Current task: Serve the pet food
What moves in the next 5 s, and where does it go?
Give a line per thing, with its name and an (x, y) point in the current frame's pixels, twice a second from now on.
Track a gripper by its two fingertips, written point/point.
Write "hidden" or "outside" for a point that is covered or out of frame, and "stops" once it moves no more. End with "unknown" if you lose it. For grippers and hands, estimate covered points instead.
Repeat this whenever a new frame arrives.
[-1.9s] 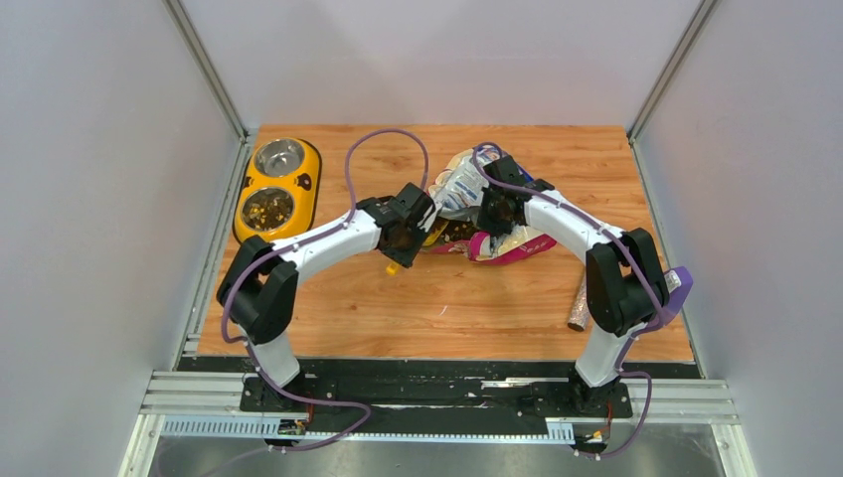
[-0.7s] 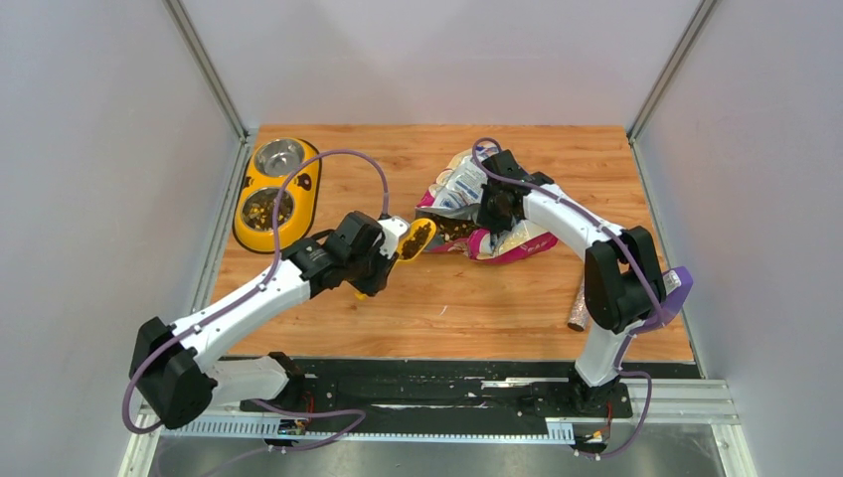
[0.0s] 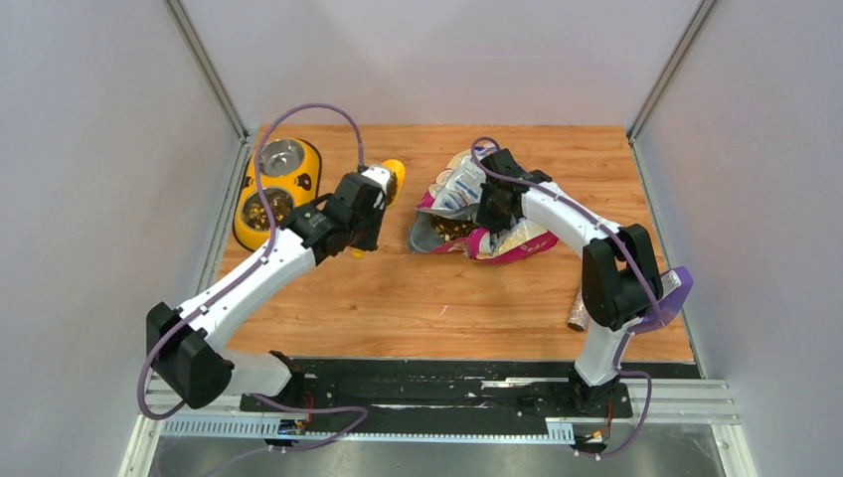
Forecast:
yellow scoop: (379, 202) (323, 168) (280, 166) (282, 163) (284, 160) (285, 157) (283, 149) (286, 152) (338, 170) (367, 214) (397, 244)
robot's left gripper: (366, 234)/(373, 236) (325, 202)/(332, 200) (302, 199)/(307, 194) (313, 187)/(317, 181) (317, 169)/(319, 163) (319, 159)/(318, 153) (312, 139)/(309, 133) (314, 144)/(310, 138) (355, 187)/(357, 181) (368, 261)/(374, 260) (376, 276)/(382, 280)

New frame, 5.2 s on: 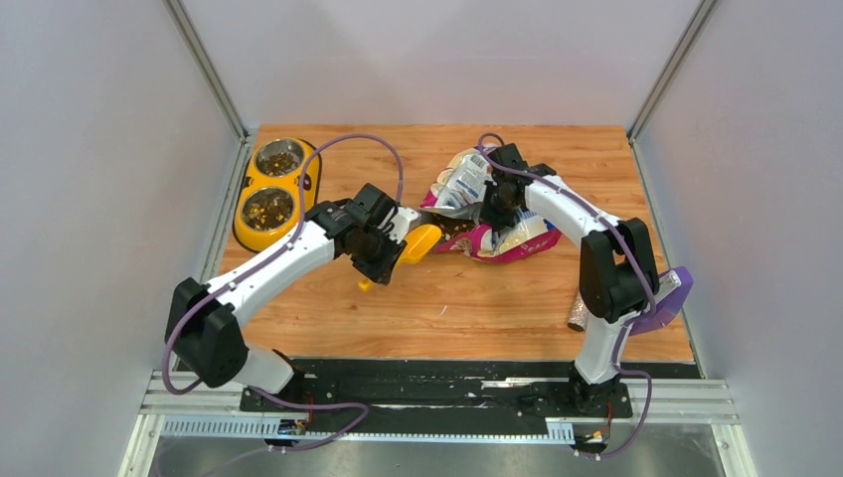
yellow scoop: (407, 252) (417, 242) (423, 240) (424, 241) (423, 239) (423, 240) (421, 230) (424, 233) (429, 241) stops
robot's left gripper: (382, 278)/(387, 282) (391, 261)/(397, 265) (400, 268)/(406, 271) (401, 268)/(407, 271) (403, 264)/(409, 266) (402, 265)/(409, 267) (409, 242)/(416, 245) (407, 238)/(413, 240) (413, 257)/(420, 259) (422, 247)/(428, 249) (421, 252)/(427, 255)

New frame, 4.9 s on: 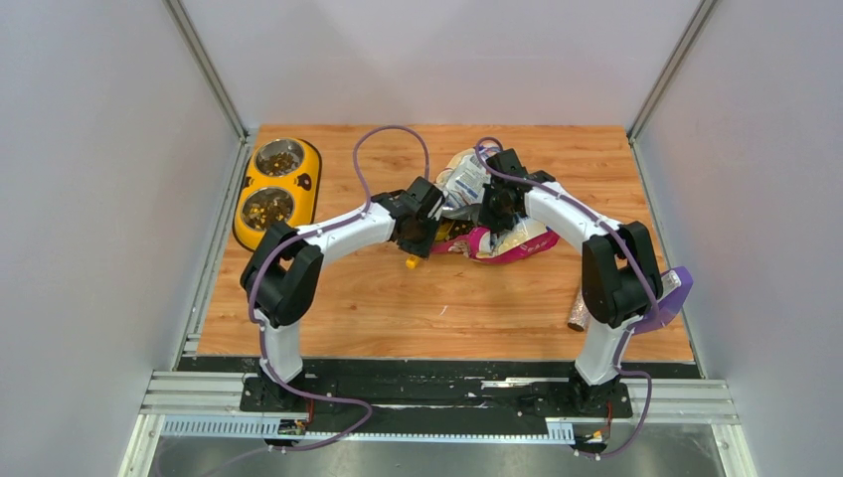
yellow scoop: (435, 237) (426, 235) (414, 244) (409, 238) (408, 229) (406, 220) (387, 185) (322, 171) (300, 174) (296, 166) (291, 158)
robot's left gripper: (421, 254)/(427, 257) (413, 247)/(419, 250) (398, 265)/(404, 268) (392, 267)/(398, 271) (392, 273)/(397, 278) (388, 249)/(394, 254) (373, 207)/(380, 209) (319, 201)/(326, 199) (313, 200)/(318, 197) (302, 182)/(307, 178) (306, 179)/(309, 173)

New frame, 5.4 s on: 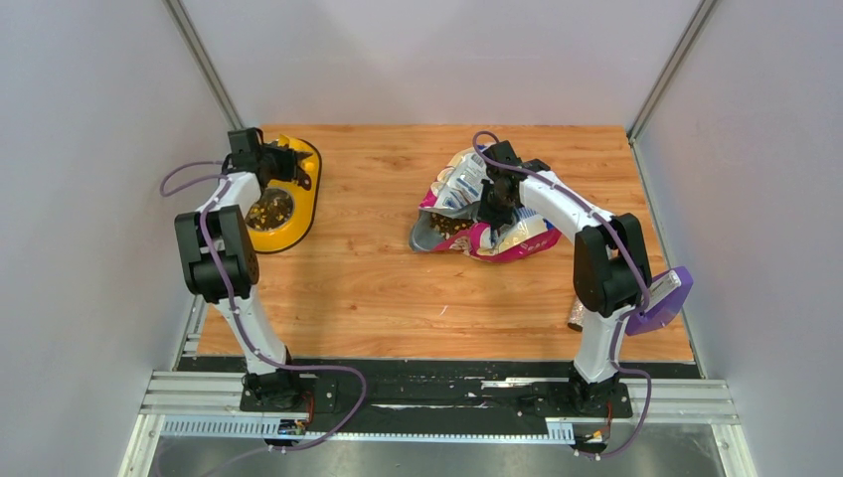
yellow scoop: (287, 152) (284, 149) (280, 156) (287, 165) (319, 180) (323, 202) (320, 224) (317, 246) stops
robot's left gripper: (309, 161)/(309, 155) (304, 151)/(302, 145) (305, 152)/(301, 146) (309, 165)/(307, 158) (333, 198)/(337, 193) (333, 264)/(339, 263) (317, 267)/(338, 262) (381, 230)/(399, 233) (411, 215)/(427, 218) (427, 201)/(427, 201) (412, 182)/(412, 182)
robot's right gripper: (481, 228)/(483, 229) (482, 228)/(483, 229) (482, 228)/(484, 228) (482, 228)/(484, 228) (482, 227)/(483, 228) (481, 227)/(482, 228) (481, 227)/(482, 228) (481, 226)/(482, 226) (479, 223)/(480, 223) (480, 222)/(481, 223) (463, 216)/(464, 216)

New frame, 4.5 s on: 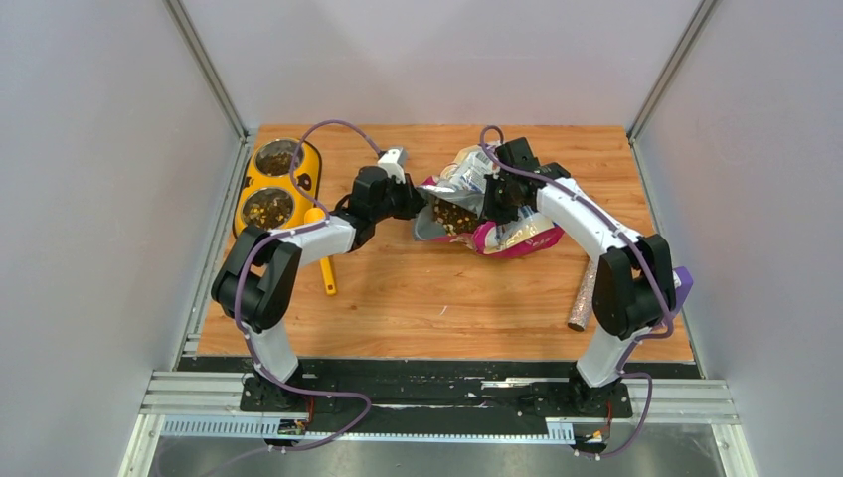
pink and blue cat food bag: (485, 207) (472, 208) (458, 209) (445, 210) (433, 210) (429, 207) (432, 208) stops
robot's left gripper: (427, 201)/(427, 201) (413, 182)/(413, 182) (373, 173)/(373, 173) (377, 165)/(377, 165) (376, 165)/(376, 165) (373, 162)/(374, 162) (352, 130)/(380, 141) (356, 144)/(372, 169) (373, 147)/(381, 172) (384, 147)/(384, 172) (390, 147)/(387, 166)
robot's right gripper: (480, 222)/(481, 223) (464, 216)/(465, 216) (422, 206)/(437, 201) (433, 211)/(463, 191) (442, 233)/(466, 216) (448, 216)/(449, 215) (470, 214)/(471, 213) (485, 208)/(486, 207) (469, 216)/(482, 193) (466, 203)/(470, 195) (464, 209)/(473, 192)

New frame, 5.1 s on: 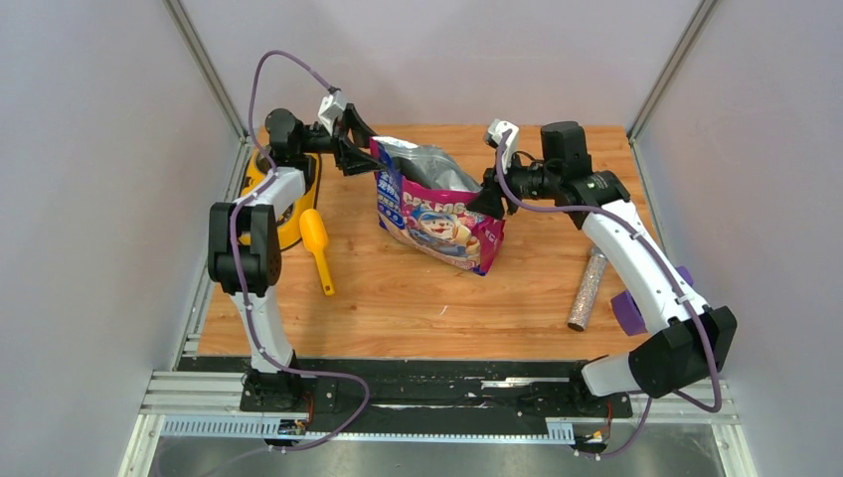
robot's left gripper: (391, 148)/(388, 166) (392, 156)/(392, 156) (388, 164)/(388, 164) (376, 179)/(380, 190) (377, 155)/(383, 166) (400, 164)/(406, 176) (397, 176)/(400, 188) (399, 187)/(399, 187) (390, 186)/(390, 186) stops
robot's right gripper: (466, 207)/(472, 195) (478, 197)/(479, 196) (493, 188)/(495, 186) (501, 184)/(512, 168) (470, 165)/(490, 132) (413, 194)/(431, 159) (411, 185)/(431, 146) (412, 191)/(429, 155) (422, 189)/(426, 174) (447, 183)/(447, 181) (482, 183)/(483, 182)

